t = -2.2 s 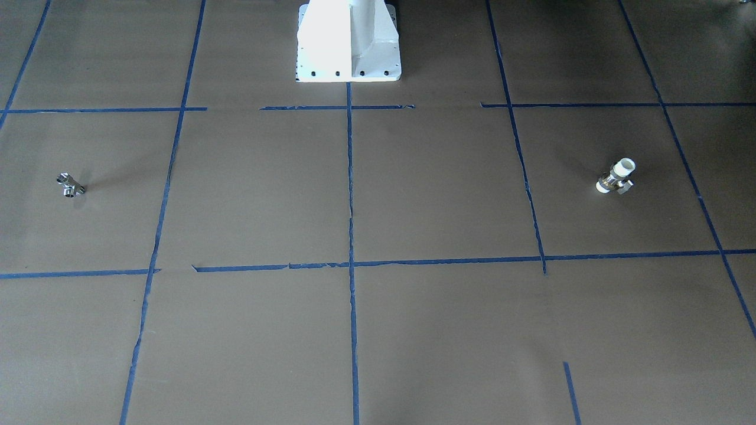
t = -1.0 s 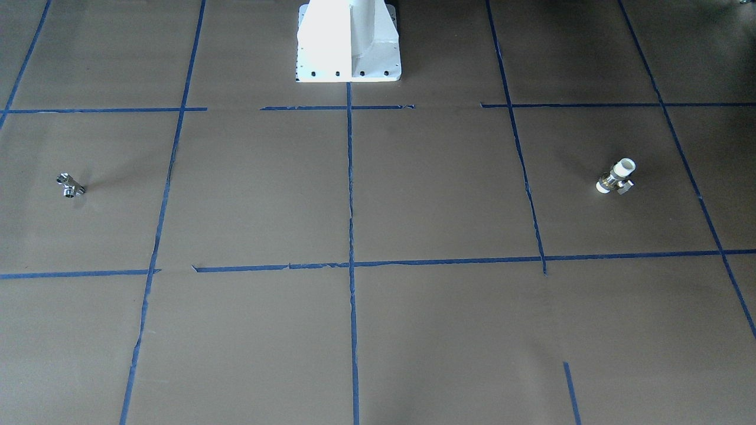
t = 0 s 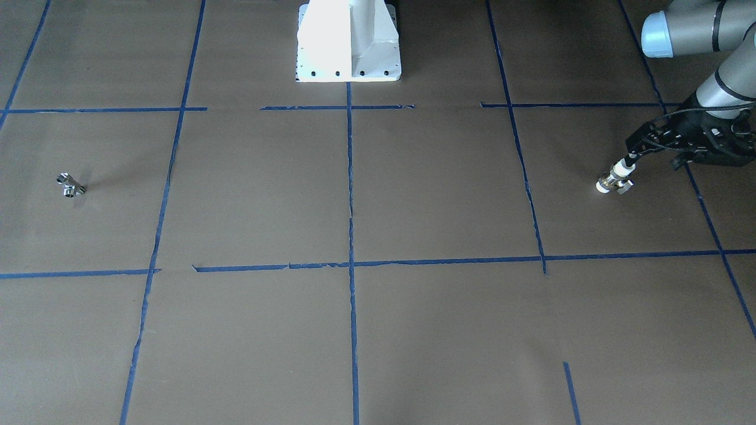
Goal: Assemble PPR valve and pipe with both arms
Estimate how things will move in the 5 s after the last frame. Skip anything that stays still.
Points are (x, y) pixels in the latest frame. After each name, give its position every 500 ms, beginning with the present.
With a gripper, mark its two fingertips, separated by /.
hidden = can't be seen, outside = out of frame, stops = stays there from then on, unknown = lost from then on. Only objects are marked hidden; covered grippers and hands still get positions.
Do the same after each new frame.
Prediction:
white PPR valve: (615, 177) (615, 177) (615, 177) (615, 177) (613, 176) (605, 171) (491, 173) (398, 174) (367, 176) (354, 177) (353, 178)
robot's left gripper: (669, 167)/(627, 164) (651, 167)/(611, 166) (650, 169)/(610, 169) (644, 171)/(611, 171) (630, 171)/(615, 170) (606, 163)/(589, 163) (485, 158)/(469, 160) (396, 168)/(380, 172) (366, 170)/(351, 173) stops

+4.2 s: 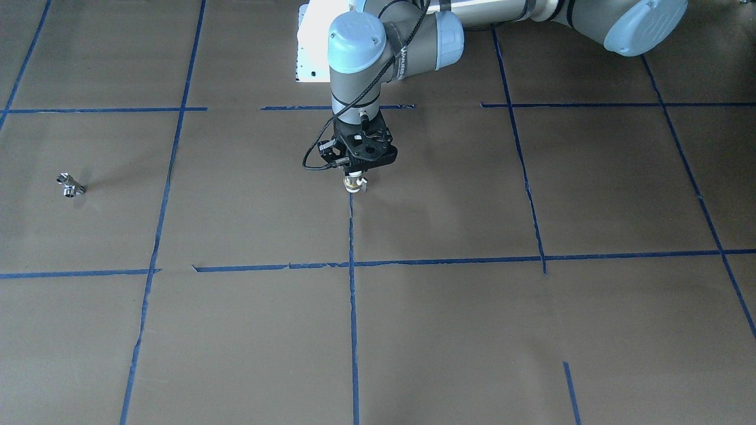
robot's left gripper: (363, 170)/(348, 174) (362, 173)/(347, 176) (368, 171)/(341, 177) (372, 160)/(329, 166) (439, 156)/(396, 151) (603, 183)/(555, 171) outside/(749, 157) outside stops
robot's right gripper: outside outside outside outside outside outside outside outside (50, 185)/(2, 192) (67, 176)/(21, 183) (78, 176)/(34, 183)

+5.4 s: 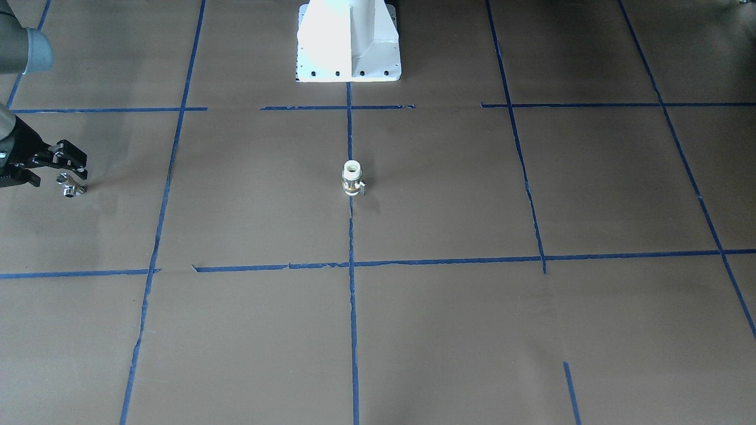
chrome pipe fitting: (70, 185) (70, 185) (70, 185) (79, 190) (140, 190) (202, 191) (261, 186) (312, 168) (350, 155) stops
robot's right gripper: (82, 176)/(37, 183) (84, 179)/(44, 186) (76, 185)/(63, 188) (89, 190)/(76, 193) (136, 207)/(123, 208) (219, 202)/(206, 201) (303, 174)/(291, 169) (350, 161)/(339, 154) stops

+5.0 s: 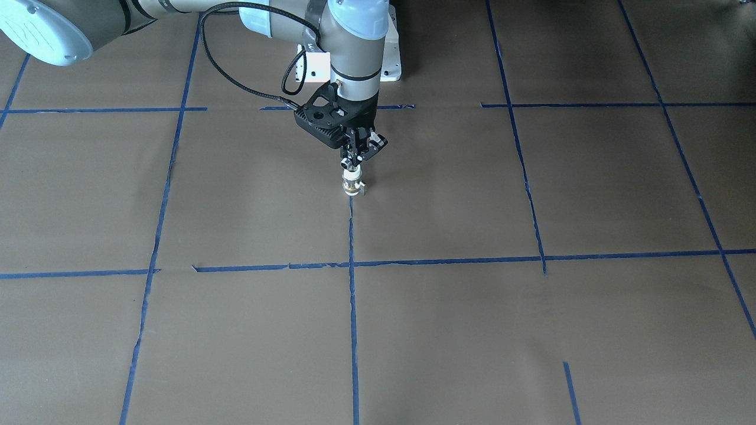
robot's right gripper: (354, 160)/(344, 154) (353, 162)/(343, 155) (355, 165)/(345, 159) (355, 166)/(345, 159) (360, 167)/(340, 156) (370, 166)/(332, 149) (346, 185)/(302, 170) (243, 230)/(191, 221) (78, 250)/(18, 253) outside outside

